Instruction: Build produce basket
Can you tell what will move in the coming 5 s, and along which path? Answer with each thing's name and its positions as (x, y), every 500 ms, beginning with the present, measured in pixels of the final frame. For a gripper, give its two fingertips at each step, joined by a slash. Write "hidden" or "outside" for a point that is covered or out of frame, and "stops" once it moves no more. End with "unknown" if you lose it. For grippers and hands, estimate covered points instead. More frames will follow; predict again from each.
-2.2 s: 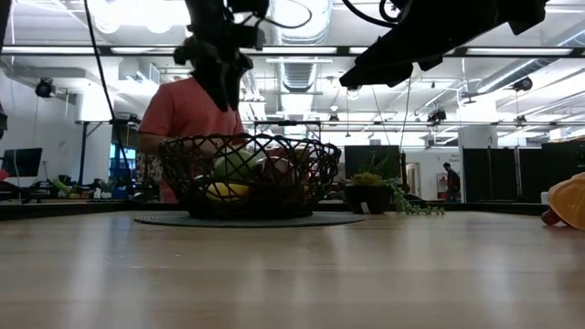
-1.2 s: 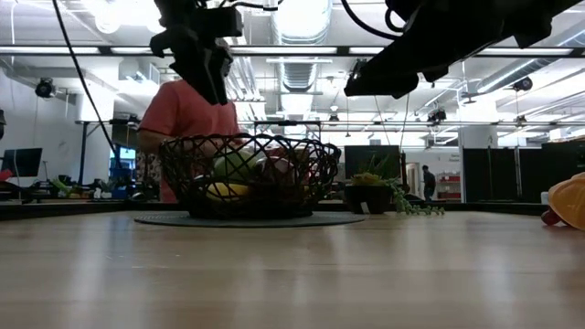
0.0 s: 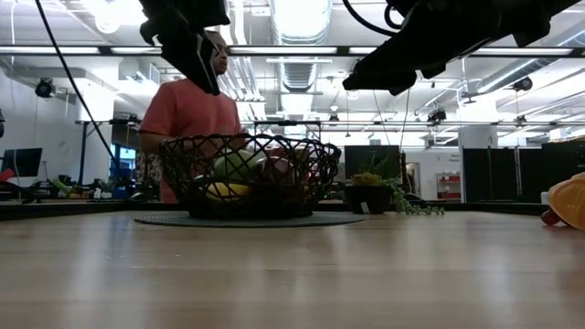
dark green avocado: hidden hidden hidden hidden hidden hidden hidden hidden hidden (208, 15) (233, 20)
robot's left gripper: (217, 92)/(210, 90) (205, 89)/(201, 80) (36, 80)/(37, 66) outside outside outside outside outside (95, 95)/(61, 92) outside (229, 2)/outside
robot's right gripper: (355, 71)/(345, 84) (355, 71)/(345, 83) (356, 73)/(344, 82) (355, 69)/(342, 76) (355, 67)/(342, 76) (355, 68)/(343, 78) (356, 69)/(343, 78) (356, 70)/(344, 80) (348, 56)/(336, 66) (304, 28)/(300, 30) (268, 18)/(272, 22)

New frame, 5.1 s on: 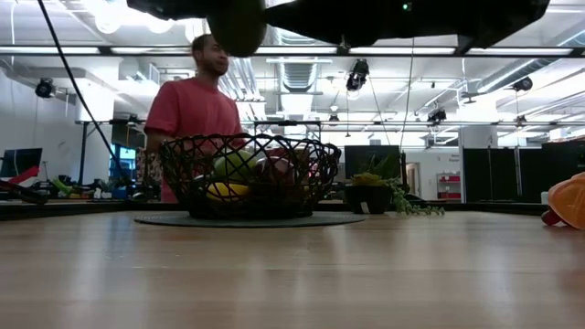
dark green avocado: (238, 21) (255, 31) (259, 31) (266, 38) (282, 56) (299, 74) (306, 105) (306, 144) (307, 167) stops
robot's left gripper: (231, 5)/outside (252, 17)/(252, 6) (253, 18)/(254, 6) (252, 22)/(253, 10) (248, 27)/(248, 17) (235, 22)/(238, 27) (209, 25)/(214, 30) (208, 26)/(212, 32) (211, 25)/(218, 27) (227, 56)/(244, 62) (229, 101)/(237, 90)
robot's right gripper: (264, 19)/(270, 22) (256, 25)/(263, 26) (257, 25)/(263, 25) (258, 29)/(263, 29) (259, 39)/(263, 40) (284, 84)/(293, 81) (308, 97)/(323, 103) (302, 107)/(321, 114) (302, 101)/(320, 107) (301, 85)/(310, 88) (328, 97)/(332, 102)

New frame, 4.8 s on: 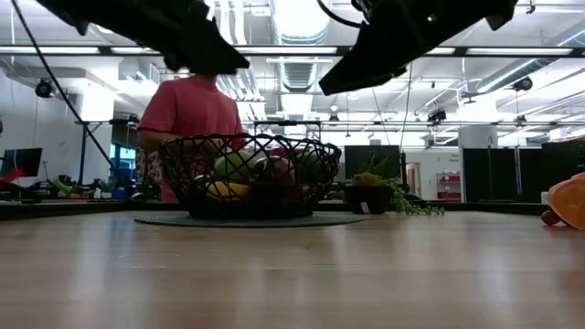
light green pear: (235, 168) (235, 168) (235, 168) (234, 167) (232, 161) (230, 157) (234, 159) (239, 162) (237, 164) (232, 166) (231, 167)
robot's left gripper: (235, 68)/(247, 63) (214, 127)/(219, 121) (224, 144)/(230, 143) (223, 151)/(229, 150) (222, 146)/(222, 146) (237, 115)/(237, 115) (242, 115)/(242, 115) (247, 127)/(247, 127) (240, 131)/(240, 131) (241, 131)/(240, 134) (240, 129)/(239, 139)
robot's right gripper: (319, 87)/(323, 92) (334, 108)/(338, 113) (336, 110)/(339, 115) (337, 113)/(340, 118) (335, 111)/(339, 117) (331, 104)/(336, 111) stops

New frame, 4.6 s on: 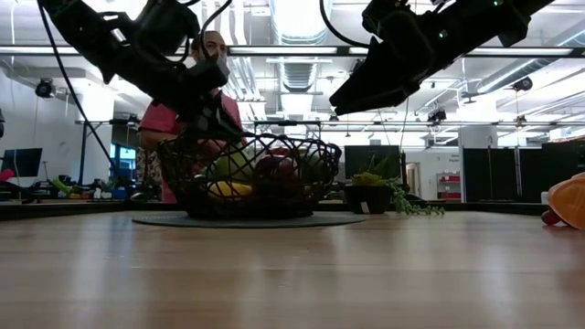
robot's left gripper: (240, 132)/(239, 137) (241, 127)/(240, 137) (244, 102)/(244, 109) (239, 106)/(239, 106) (241, 146)/(241, 146) (238, 163)/(238, 163) (232, 166)/(232, 166) (234, 154)/(234, 154) (253, 79)/(253, 79) (251, 37)/(251, 37) (252, 36)/(252, 36)
robot's right gripper: (331, 104)/(336, 112) (331, 104)/(336, 112) (331, 104)/(336, 112) (330, 101)/(334, 109) (330, 101)/(334, 109) (330, 101)/(334, 109) (330, 101)/(334, 109) (330, 101)/(334, 109) (328, 98)/(333, 106) (338, 71)/(338, 99) (448, 16)/(450, 81)

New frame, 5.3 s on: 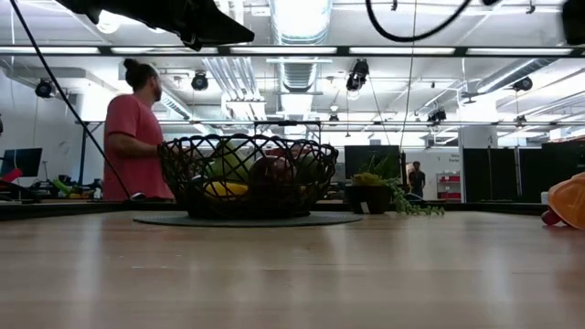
oblong orange fruit: (580, 201) (580, 201) (577, 200) (541, 169) (460, 92) (358, 40) (270, 54) (246, 77) (240, 106) (230, 144) (227, 165)
robot's left gripper: (252, 36)/(252, 36) (251, 36)/(251, 36) (251, 36)/(251, 36) (251, 38)/(251, 38) (242, 10)/(242, 10) (221, 11)/(221, 11) outside outside stops
robot's right gripper: outside outside outside outside (522, 140)/(519, 140) (338, 22)/(351, 21) (234, 49)/(247, 50) (235, 68)/(246, 74) (229, 108)/(241, 111) (214, 118)/(233, 122) (219, 101)/(240, 108)

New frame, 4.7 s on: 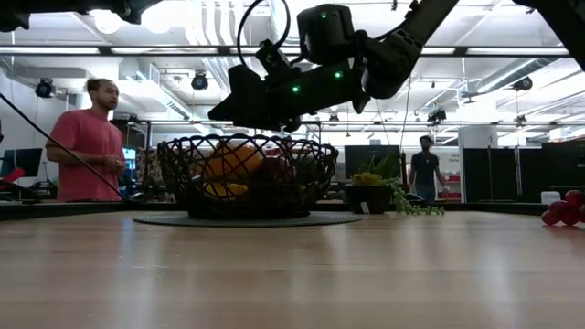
red grape bunch: (570, 209) (570, 209) (570, 209) (570, 209) (569, 209) (567, 207) (566, 206) (519, 174) (443, 122) (386, 125) (329, 128)
robot's right gripper: (213, 116)/(234, 122) (233, 83)/(250, 91) (358, 79)/(379, 105) outside outside outside outside outside (456, 100)/(458, 100) (356, 25)/(358, 26) (304, 46)/(305, 46)

